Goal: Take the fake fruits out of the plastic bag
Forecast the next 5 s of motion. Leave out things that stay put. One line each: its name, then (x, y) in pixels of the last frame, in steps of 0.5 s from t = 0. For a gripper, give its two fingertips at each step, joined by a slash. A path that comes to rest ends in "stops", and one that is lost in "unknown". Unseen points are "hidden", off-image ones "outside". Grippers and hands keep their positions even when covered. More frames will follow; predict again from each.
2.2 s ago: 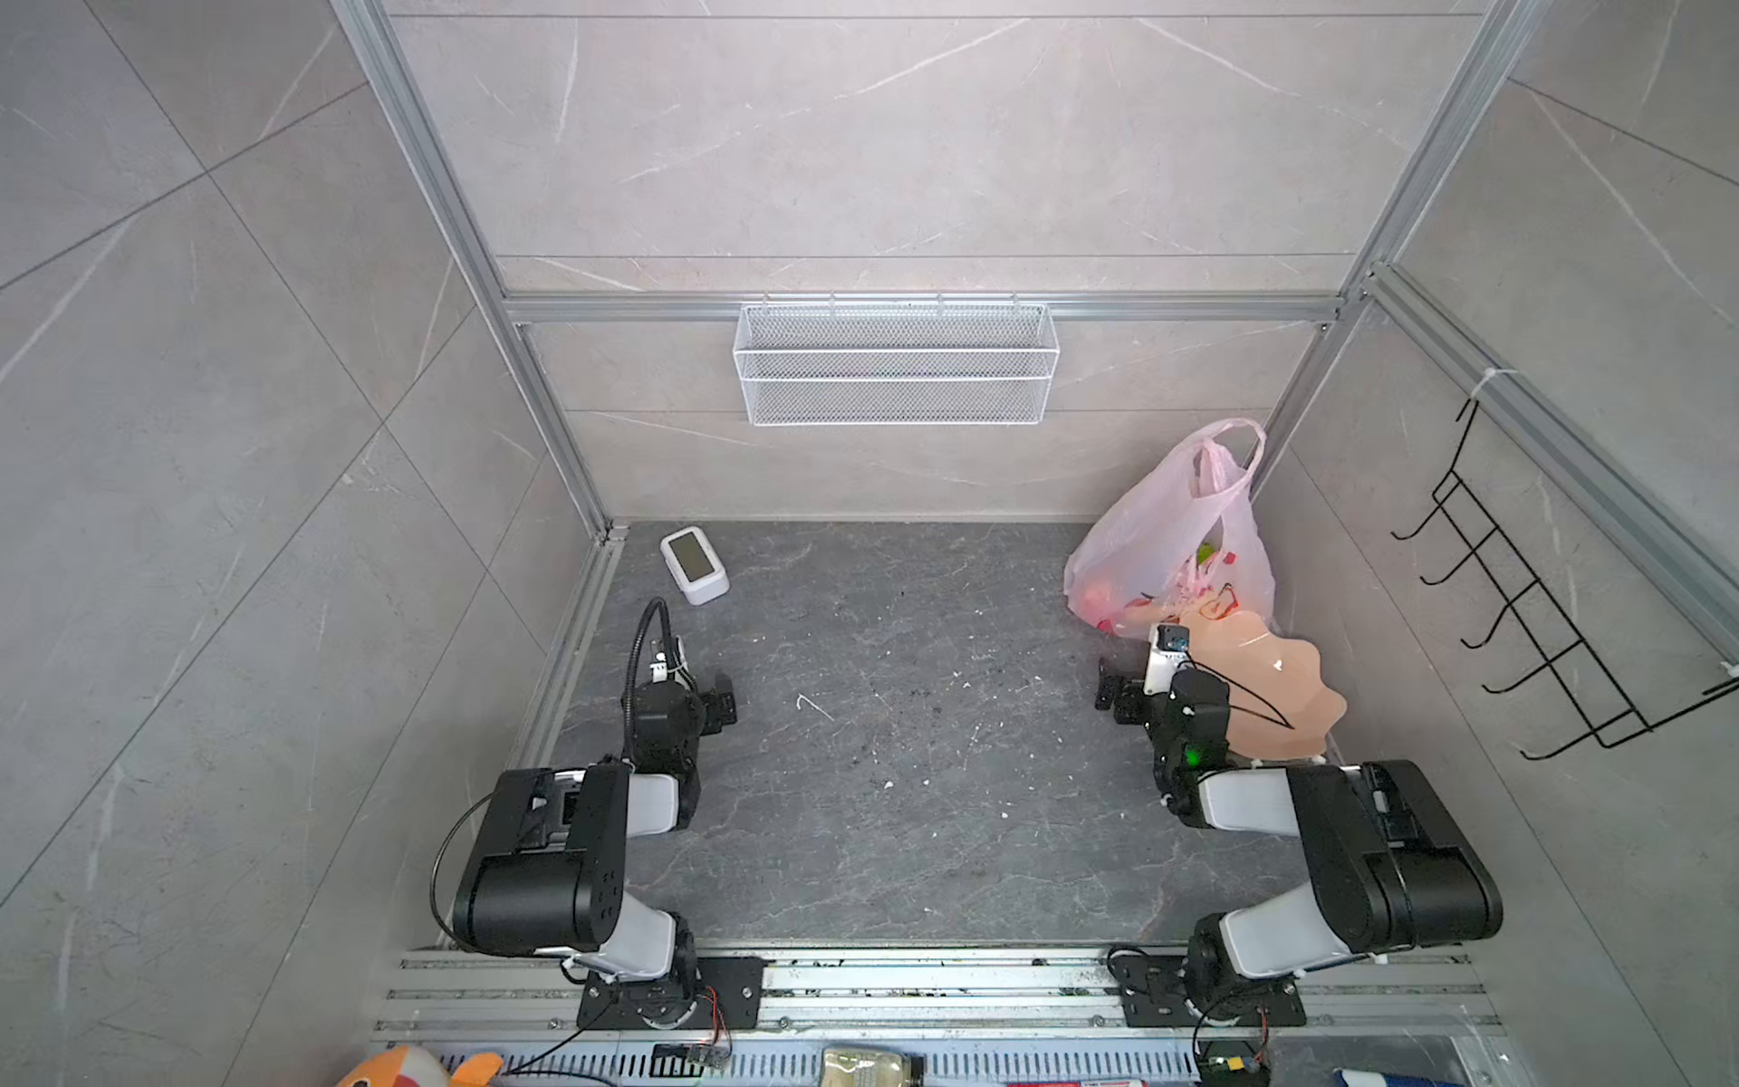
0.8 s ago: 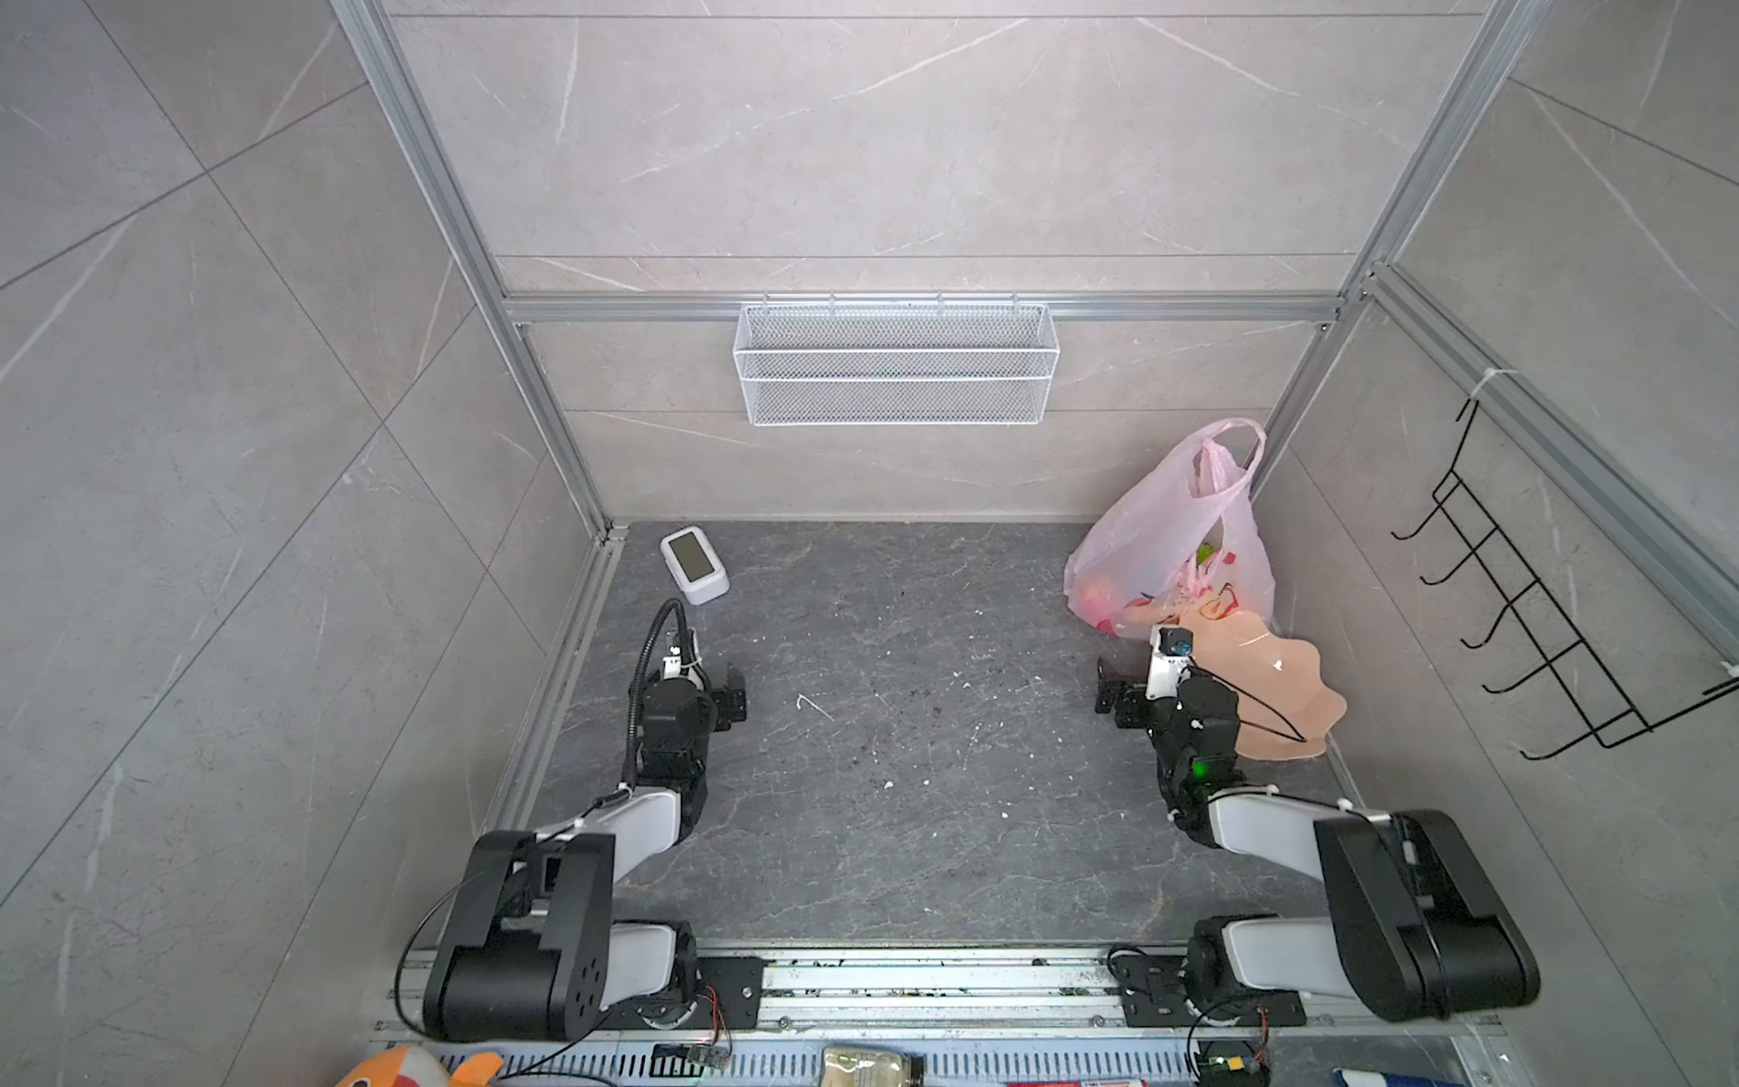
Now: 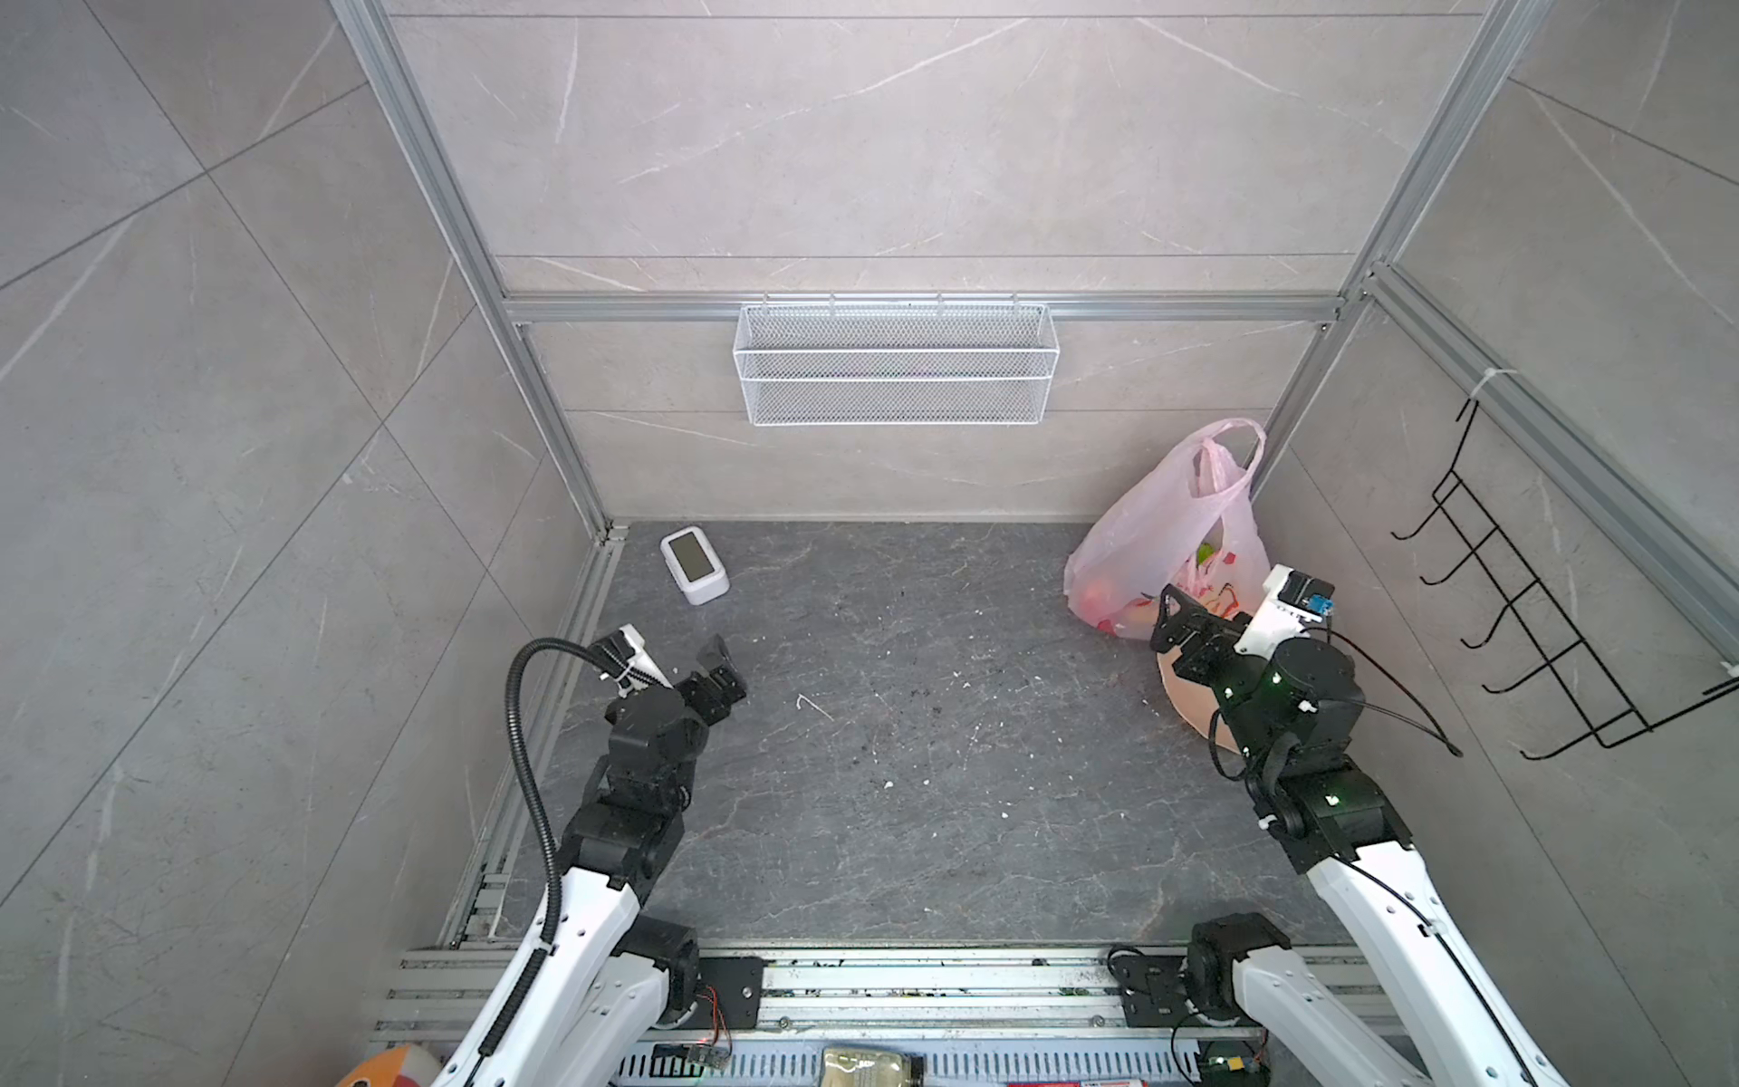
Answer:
pink plastic bag: (1174, 552) (1174, 552) (1174, 552) (1174, 551) (1174, 549) (1170, 547) (1114, 551) (990, 589) (920, 658) (899, 690) (897, 695)
left gripper: (717, 636)/(742, 688) (762, 668)/(775, 717) (790, 678)/(799, 726) (796, 680)/(804, 727) (802, 685)/(807, 728) (795, 685)/(803, 728) (782, 683)/(795, 728) (771, 680)/(789, 728) (765, 685)/(784, 732) (798, 675)/(814, 711) (856, 654)/(868, 672)
right gripper: (1168, 584)/(1152, 644) (1153, 546)/(1138, 594) (1141, 502)/(1126, 546) (1146, 510)/(1133, 555) (1155, 516)/(1141, 560) (1160, 498)/(1153, 517) (1073, 503)/(1070, 519) (971, 555)/(971, 572) (889, 653)/(889, 669) (893, 702)/(898, 731) (950, 711)/(963, 763)

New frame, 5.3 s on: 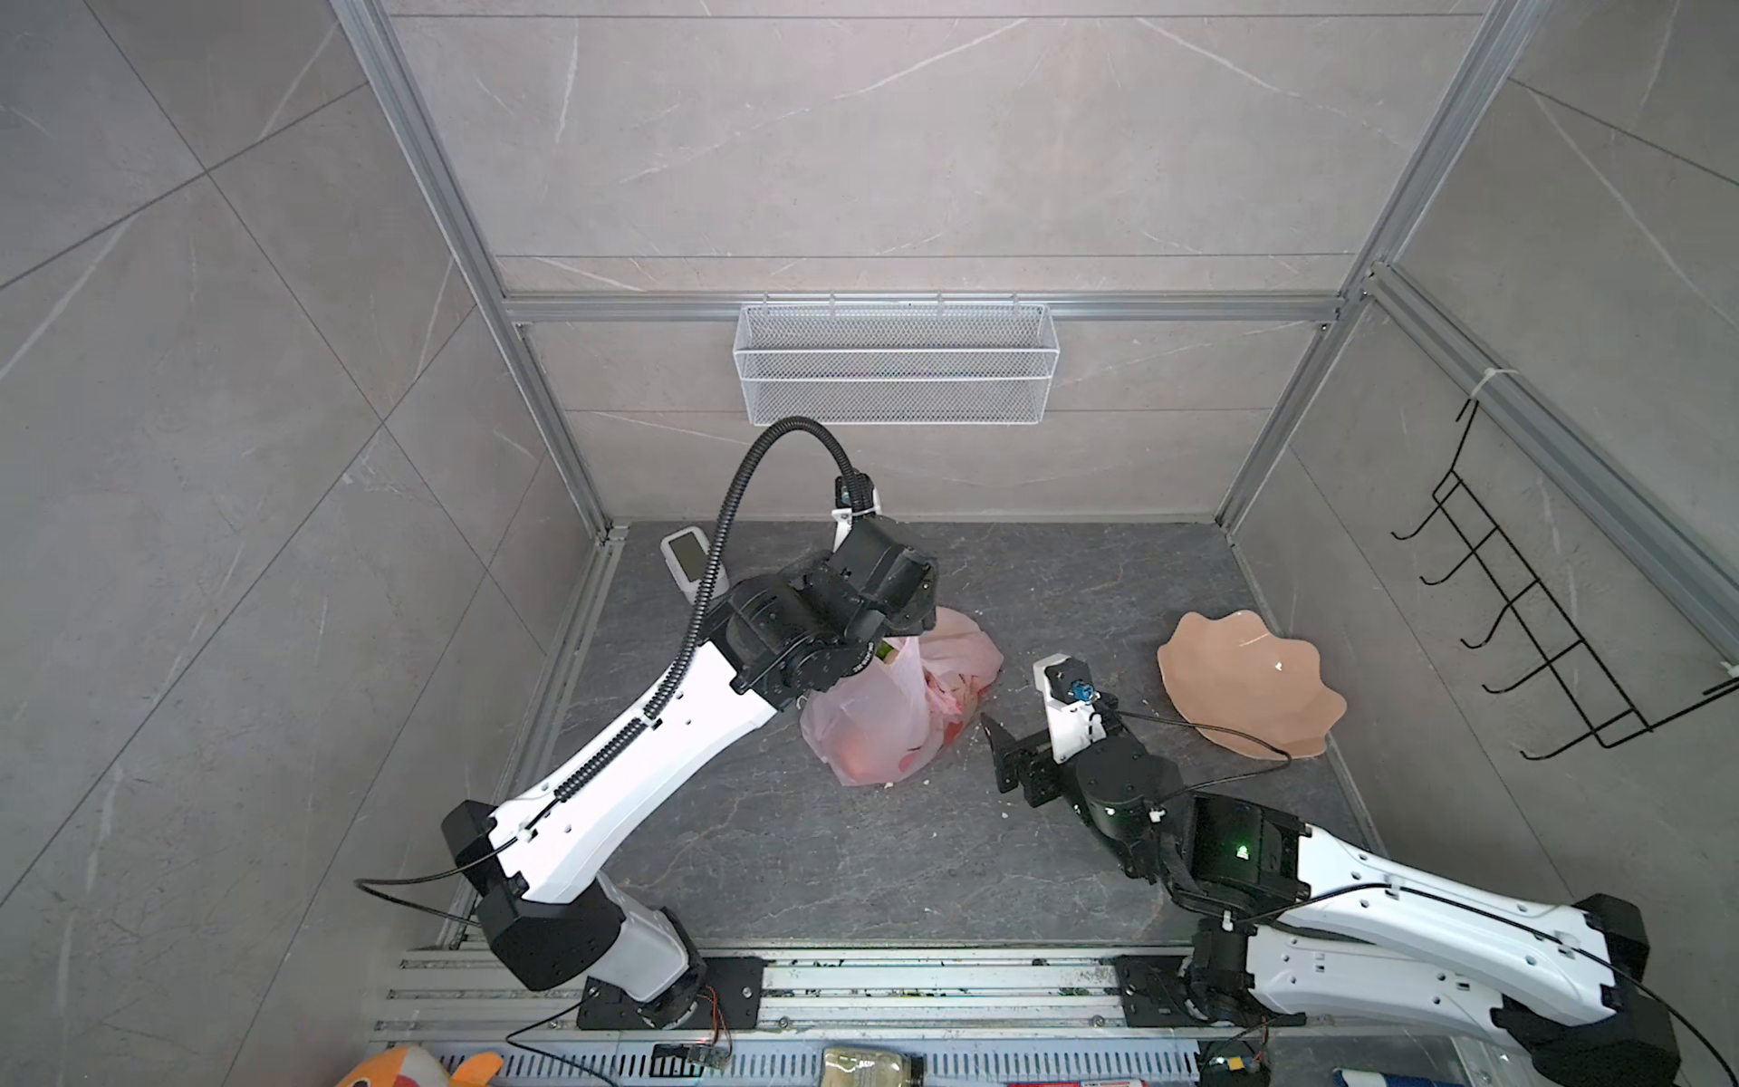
pink plastic bag: (897, 698) (887, 704) (878, 709) (870, 713) (866, 714) (881, 697) (887, 645) (890, 678) stops
left gripper: (891, 641)/(899, 649) (873, 652)/(880, 664) (856, 662)/(860, 679) (840, 672)/(843, 690) (825, 678)/(827, 694) (796, 650)/(799, 660) (771, 533)/(776, 541) (755, 661)/(758, 672) (735, 691)/(742, 715) (725, 669)/(738, 708) (779, 671)/(788, 699)
right gripper: (984, 717)/(1003, 783) (951, 702)/(973, 765) (919, 686)/(944, 747) (881, 684)/(914, 742) (853, 692)/(891, 741) (932, 624)/(934, 638) (1007, 567)/(1004, 580) (1025, 665)/(1022, 678) (1016, 693)/(1013, 704) stops

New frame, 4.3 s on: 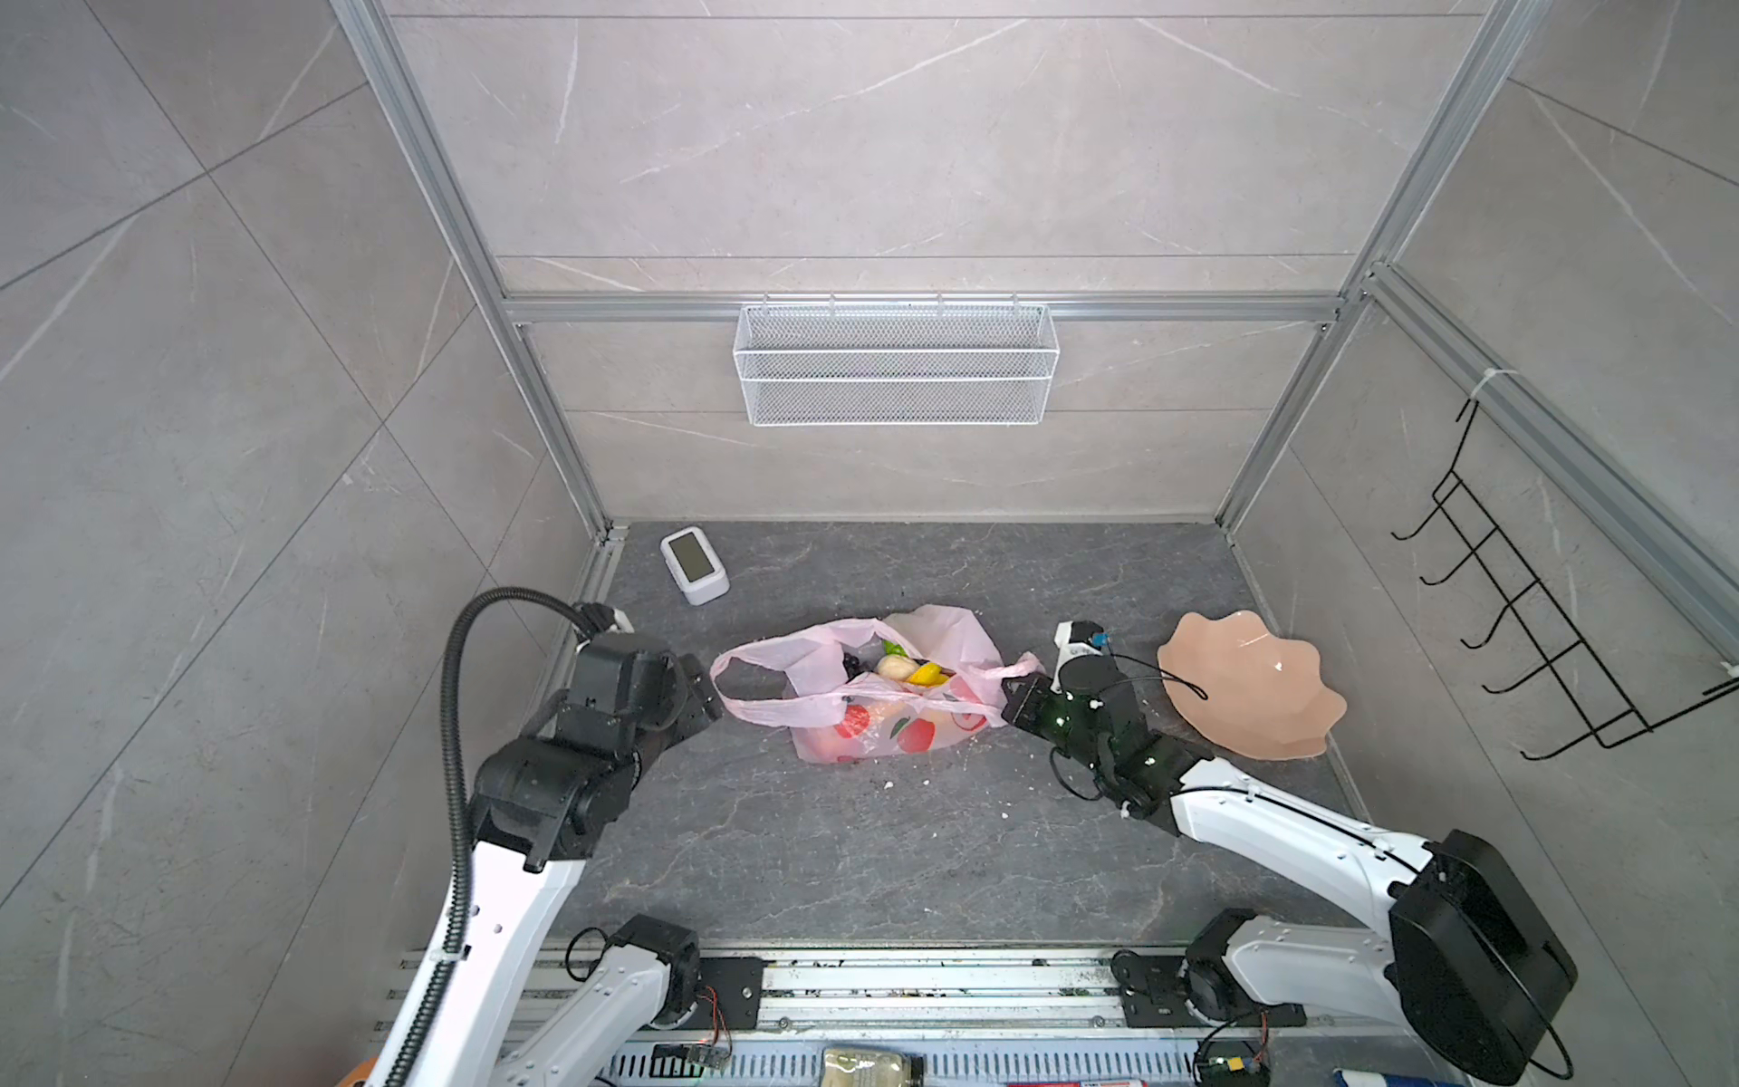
left gripper: (704, 669)/(717, 712) (757, 670)/(768, 703) (811, 672)/(819, 694) (864, 674)/(869, 685) (808, 671)/(810, 685) (821, 671)/(821, 685) (822, 672)/(822, 686) (823, 674)/(823, 687) (798, 663)/(799, 675) (793, 634)/(796, 646) (819, 626)/(819, 646)
right gripper: (1008, 693)/(1005, 704) (1018, 690)/(1015, 701) (1028, 688)/(1025, 698) (1038, 685)/(1035, 696) (1036, 657)/(1034, 676) (1030, 647)/(1030, 693) (972, 633)/(978, 676) (914, 617)/(928, 654) (967, 633)/(977, 654) (1022, 643)/(1025, 653) (1008, 653)/(1019, 677)

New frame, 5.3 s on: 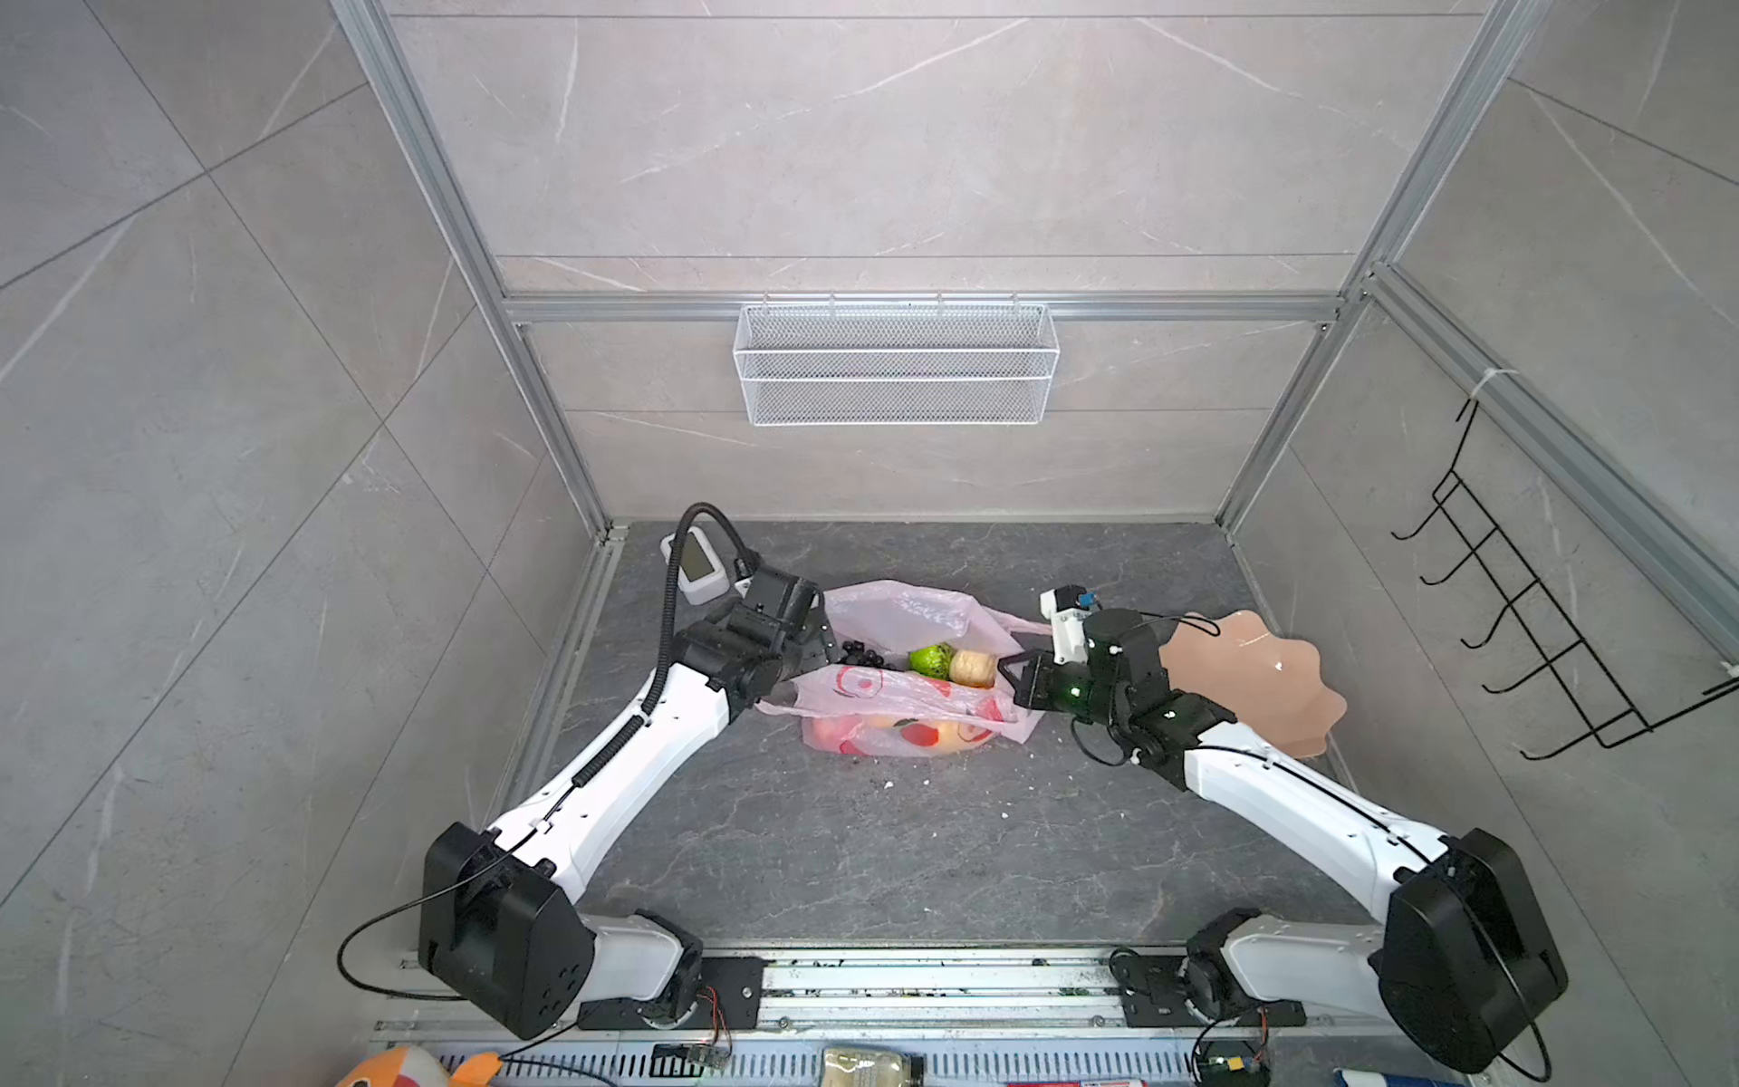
left gripper: (829, 630)/(826, 655) (799, 701)/(801, 716) (806, 718)/(808, 730) (822, 721)/(823, 733) (831, 723)/(831, 734) (836, 732)/(836, 743) (839, 738)/(839, 749) (824, 734)/(825, 745) (837, 724)/(838, 738) (868, 690)/(864, 707) (845, 641)/(841, 655)
right gripper: (1000, 663)/(1016, 698) (1032, 647)/(1037, 662) (1029, 636)/(1033, 658) (1018, 626)/(1023, 662) (978, 641)/(975, 687) (985, 632)/(978, 673) (989, 630)/(981, 667) (1012, 656)/(1010, 677) (1028, 672)/(1031, 683) stops

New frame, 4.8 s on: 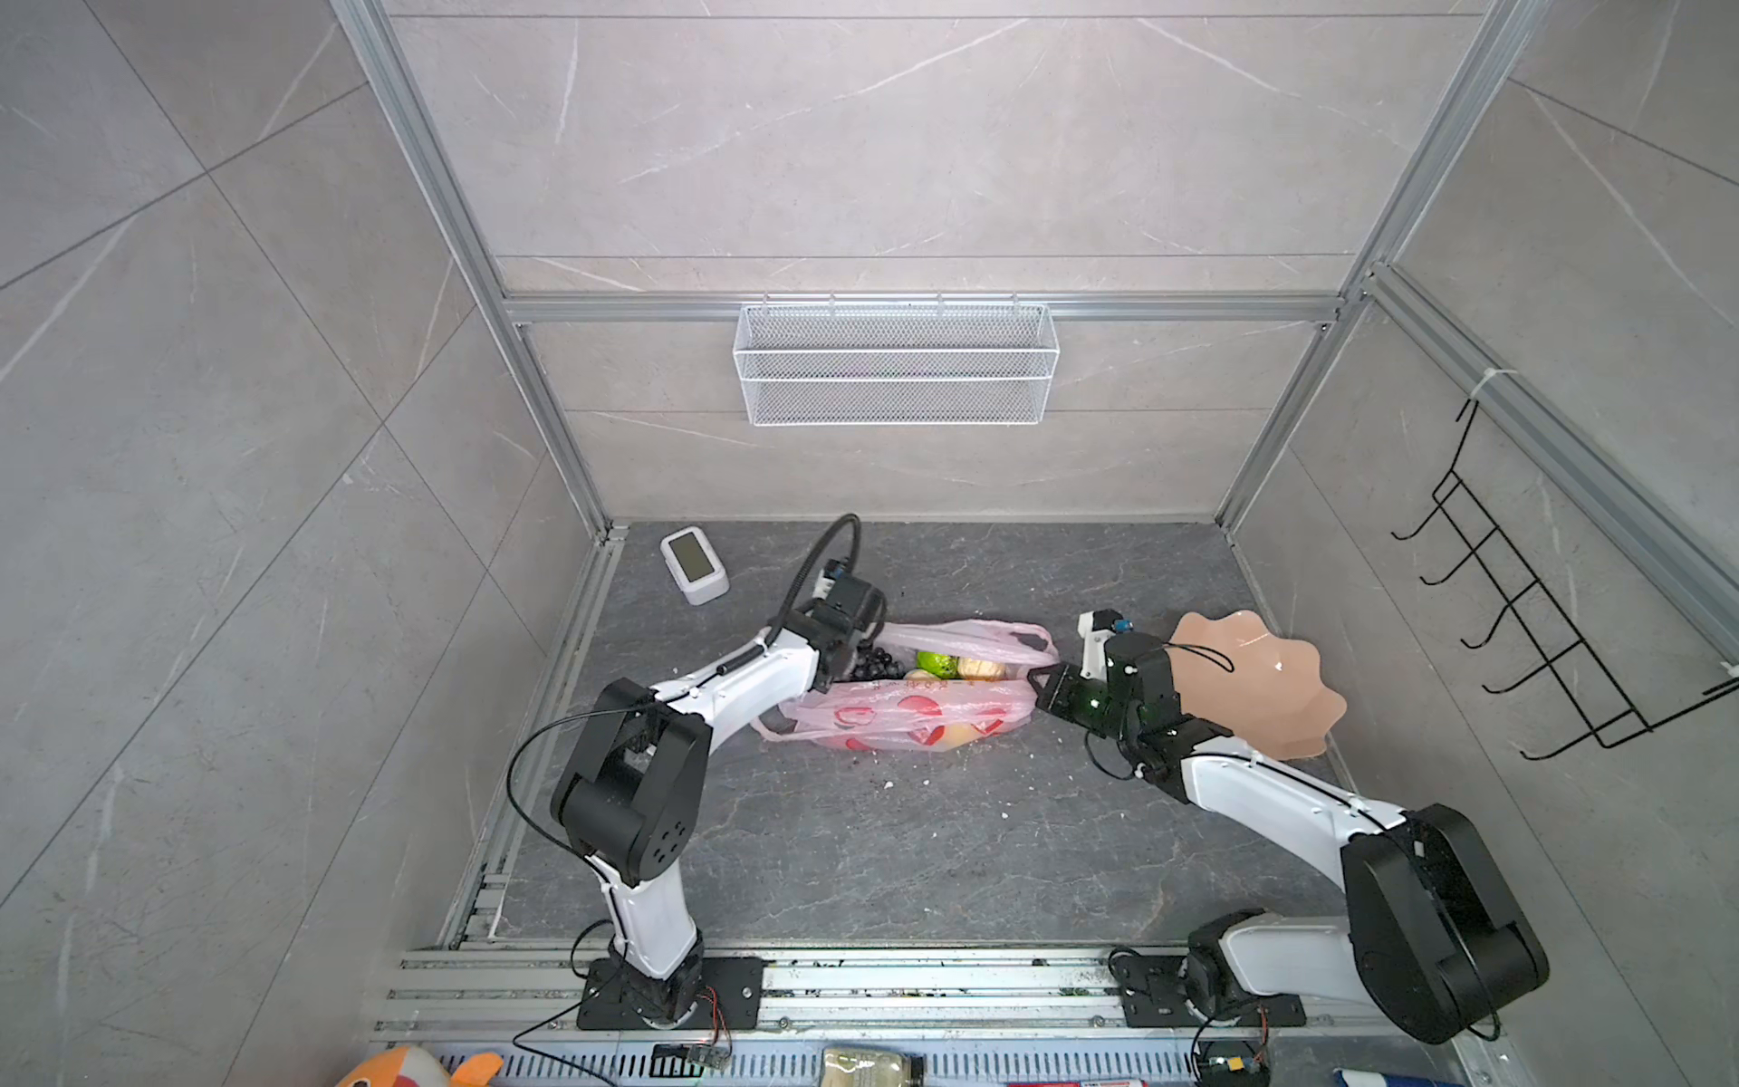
left gripper: (861, 652)/(851, 671) (821, 625)/(826, 630) (812, 646)/(819, 652) (812, 680)/(816, 689) (796, 690)/(799, 701) (787, 688)/(790, 698) (784, 698)/(786, 709) (772, 705)/(774, 716) (778, 709)/(780, 720) (793, 705)/(795, 716) (810, 700)/(811, 711)
right gripper: (1033, 674)/(1035, 685) (1023, 681)/(1026, 692) (1023, 678)/(1025, 689) (1024, 673)/(1027, 684) (1015, 655)/(1022, 677) (961, 656)/(974, 694) (948, 634)/(959, 662) (968, 595)/(972, 611) (955, 583)/(958, 614) (971, 620)/(973, 649) (996, 668)/(997, 688)

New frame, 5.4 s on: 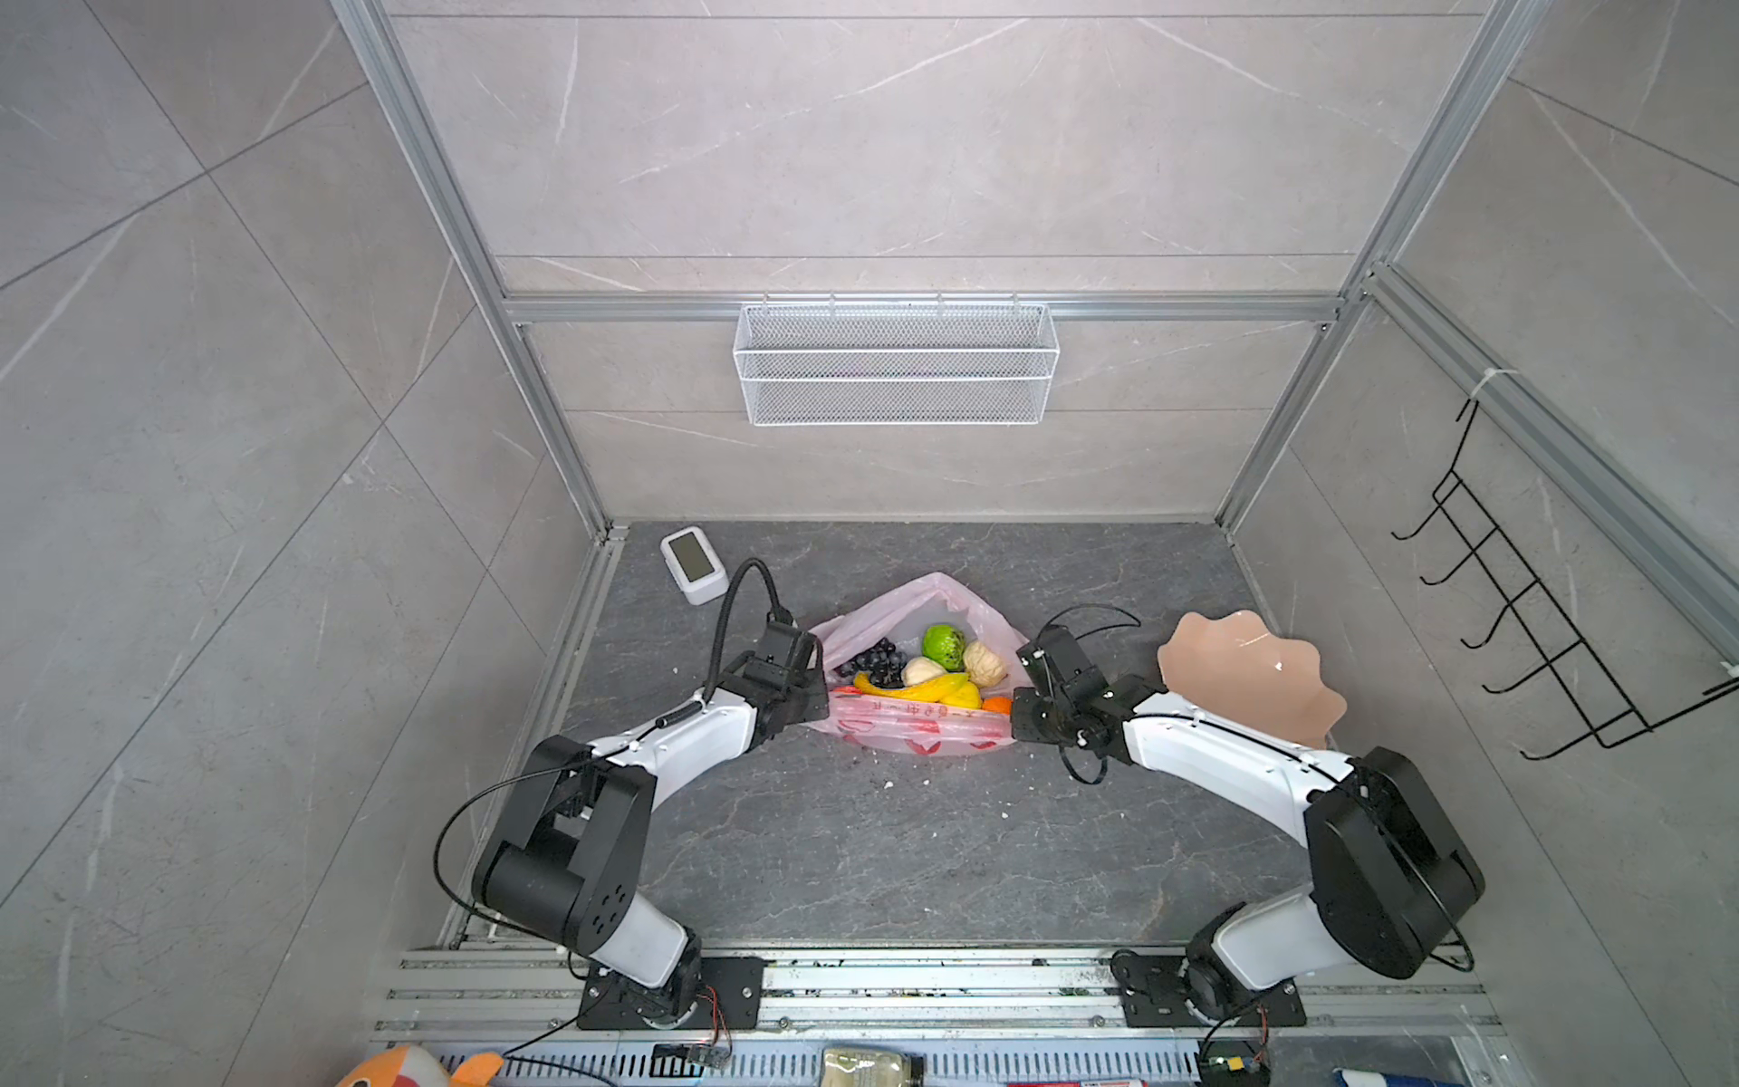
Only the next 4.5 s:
pink plastic bag: (918, 674) (845, 636) (856, 660) (854, 662) (860, 659) stops
peach scalloped bowl: (1250, 685) (1250, 685) (1250, 685) (1250, 685) (1250, 685) (1250, 685) (1250, 685) (1250, 685) (1228, 672) (1166, 669)
green fake fruit: (943, 644) (869, 606) (851, 609) stops
yellow fake banana: (916, 690) (851, 652) stops
dark fake grapes: (872, 663) (804, 641) (821, 649) stops
left gripper: (823, 696)/(823, 707) (755, 679)/(758, 690) (788, 715)/(791, 726) stops
right gripper: (1016, 707)/(1016, 720) (940, 633)/(940, 647) (943, 669)/(943, 682) (947, 659)/(947, 676) (1024, 641)/(1016, 670) (1146, 653)/(1140, 690) (1236, 711)/(1251, 745) (1228, 717)/(1237, 744) (1223, 717)/(1229, 738) (1190, 717)/(1196, 736)

